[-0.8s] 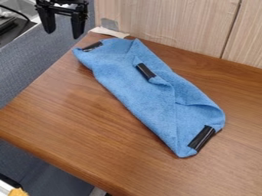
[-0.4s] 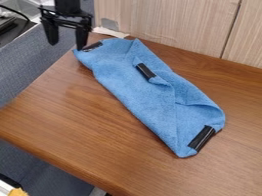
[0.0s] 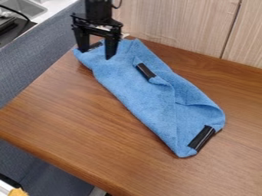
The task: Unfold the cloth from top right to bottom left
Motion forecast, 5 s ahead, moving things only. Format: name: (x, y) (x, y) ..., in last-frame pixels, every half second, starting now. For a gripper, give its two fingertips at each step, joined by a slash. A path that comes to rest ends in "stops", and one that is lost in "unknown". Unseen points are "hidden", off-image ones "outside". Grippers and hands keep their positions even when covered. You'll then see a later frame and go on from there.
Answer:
blue cloth with black tape: (153, 92) (153, 92) (153, 92) (153, 91) (153, 91) (153, 91) (151, 90) (139, 92) (123, 95) stops
black robot gripper: (84, 52)/(108, 59) (111, 56)/(135, 63) (127, 59)/(151, 67) (129, 65)/(148, 72) (133, 68)/(142, 71) (133, 63)/(138, 65) (121, 53)/(126, 55) (90, 64)/(96, 67) (55, 92)/(61, 94) (49, 82)/(63, 88) (43, 72)/(65, 81)

